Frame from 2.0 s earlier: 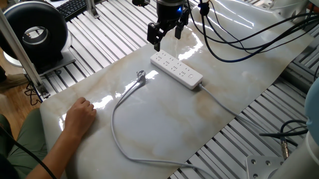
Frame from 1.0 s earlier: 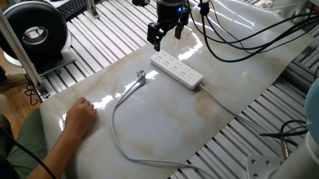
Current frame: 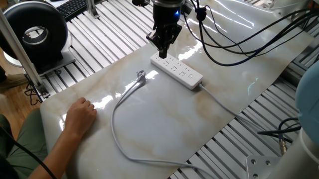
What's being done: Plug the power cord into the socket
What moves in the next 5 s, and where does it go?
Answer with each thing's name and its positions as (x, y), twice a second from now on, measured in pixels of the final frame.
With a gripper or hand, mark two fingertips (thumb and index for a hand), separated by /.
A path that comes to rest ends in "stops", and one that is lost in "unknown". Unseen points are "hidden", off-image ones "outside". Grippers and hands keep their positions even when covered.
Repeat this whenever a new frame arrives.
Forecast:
grey power cord plug: (141, 76) (142, 76) (168, 92) (180, 100) stops
human hand: (78, 103)/(84, 99) (109, 106)/(114, 104) (132, 122)/(137, 123) (141, 131)/(146, 131) (139, 130)/(144, 131) (141, 129)/(146, 130) (140, 128)/(145, 129) stops
gripper: (162, 57)/(162, 57) (164, 55)/(164, 54) (159, 54)/(159, 54) (154, 55)/(154, 55) (148, 57)/(148, 57) (138, 60)/(138, 59) (136, 60)/(138, 59) (138, 60)/(143, 56) (136, 61)/(141, 55) (134, 70)/(137, 64) (134, 76)/(136, 70)

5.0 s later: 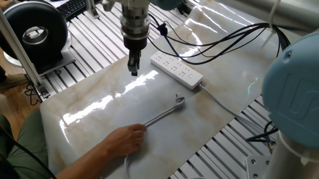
grey power cord plug: (180, 99) (180, 99) (180, 99) (178, 99) (147, 76) (147, 75) (147, 75) (153, 79) (163, 86) (178, 95) (181, 97)
human hand: (141, 127)/(146, 127) (141, 127)/(146, 127) (141, 127)/(146, 127) (136, 118)/(141, 118) (117, 104)/(122, 103) (118, 104)/(123, 104) (118, 104)/(123, 104) (127, 111)/(132, 111) (143, 121)/(148, 122) (150, 125)/(156, 129) (149, 126)/(154, 128)
gripper: (133, 75)/(135, 68) (136, 78)/(136, 72) (137, 80)/(136, 74) (143, 87)/(140, 79) (155, 94)/(151, 87) (160, 95)/(156, 88) (162, 95)/(159, 87) (155, 91)/(153, 83) (142, 82)/(140, 75) stops

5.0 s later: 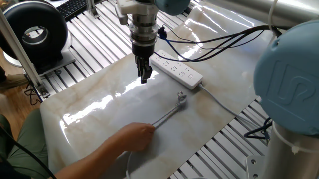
grey power cord plug: (181, 97) (180, 97) (178, 96) (172, 91) (167, 87) stops
human hand: (149, 126)/(154, 128) (148, 125)/(153, 127) (146, 123)/(151, 124) (139, 115)/(144, 117) (133, 109)/(138, 110) (132, 107)/(137, 108) (131, 105)/(136, 106) stops
gripper: (143, 83)/(140, 76) (147, 84)/(143, 76) (156, 91)/(152, 82) (161, 94)/(157, 86) (165, 94)/(161, 87) (166, 94)/(162, 85) (166, 92)/(161, 83) (167, 91)/(161, 83) (167, 91)/(161, 83) (166, 91)/(161, 84) (165, 90)/(163, 86)

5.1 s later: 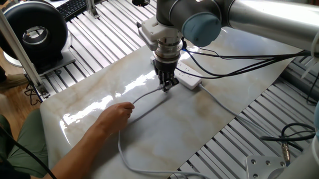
grey power cord plug: (166, 86) (166, 84) (166, 81) (168, 73) (169, 67) (167, 66) (164, 66) (163, 66) (164, 68) (166, 69) (168, 70)
white power strip: (176, 70) (176, 70) (176, 70) (176, 70) (176, 70) (176, 71) (174, 73) (171, 75) stops
human hand: (130, 105)/(134, 106) (130, 104)/(134, 104) (130, 102)/(135, 102) (133, 100)/(139, 99) (156, 90)/(168, 83) (175, 83)/(193, 70) (173, 86)/(190, 72) (169, 88)/(187, 74) (170, 89)/(190, 77) (173, 91)/(195, 81) (173, 92)/(195, 82)
gripper: (165, 89)/(163, 87) (164, 88)/(164, 88) (164, 86)/(164, 86) (165, 75)/(165, 75) (169, 69)/(169, 68) (165, 68)/(165, 68) (164, 67)/(164, 67) (163, 68)/(163, 67) (163, 69)/(162, 69) (165, 70)/(164, 70) (167, 72)/(167, 71)

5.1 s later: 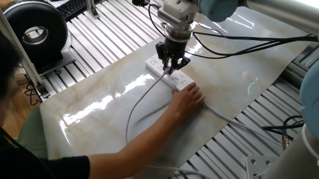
grey power cord plug: (168, 71) (169, 71) (169, 71) (168, 71) (168, 70) (168, 70) (168, 71) (170, 70) (176, 69) (182, 69) (185, 70)
human hand: (173, 92)/(195, 83) (174, 92)/(195, 82) (176, 91)/(195, 82) (177, 91)/(196, 82) (177, 91)/(196, 82) (177, 91)/(196, 82) (177, 91)/(196, 82) (177, 91)/(196, 82) (181, 95)/(199, 86) (150, 107)/(161, 101) (116, 122)/(123, 118)
gripper: (167, 72)/(167, 72) (168, 72)/(167, 72) (168, 72)/(168, 72) (167, 72)/(167, 71) (167, 71)/(167, 71) (167, 71)/(167, 71) (167, 72)/(167, 72) (169, 71)/(169, 71) (175, 70)/(175, 70) (180, 71)/(180, 71) (186, 72)/(185, 71)

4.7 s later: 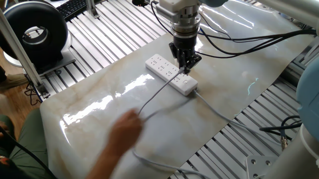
grey power cord plug: (184, 70) (185, 70) (186, 70) (185, 70) (184, 70) (176, 69) (171, 69) stops
human hand: (129, 114)/(135, 110) (107, 127)/(115, 124) (94, 134)/(101, 131) (92, 133)/(99, 130) (92, 133)/(99, 130) (92, 133)/(99, 130) (92, 133)/(99, 130) (92, 133)/(99, 130) (92, 133)/(99, 130) (92, 133)/(99, 130) (109, 124)/(116, 120)
gripper: (183, 72)/(183, 71) (186, 71)/(186, 71) (186, 72)/(186, 71) (185, 72)/(185, 72) (184, 72)/(184, 72) (175, 71)/(175, 71) (170, 71)/(170, 71) stops

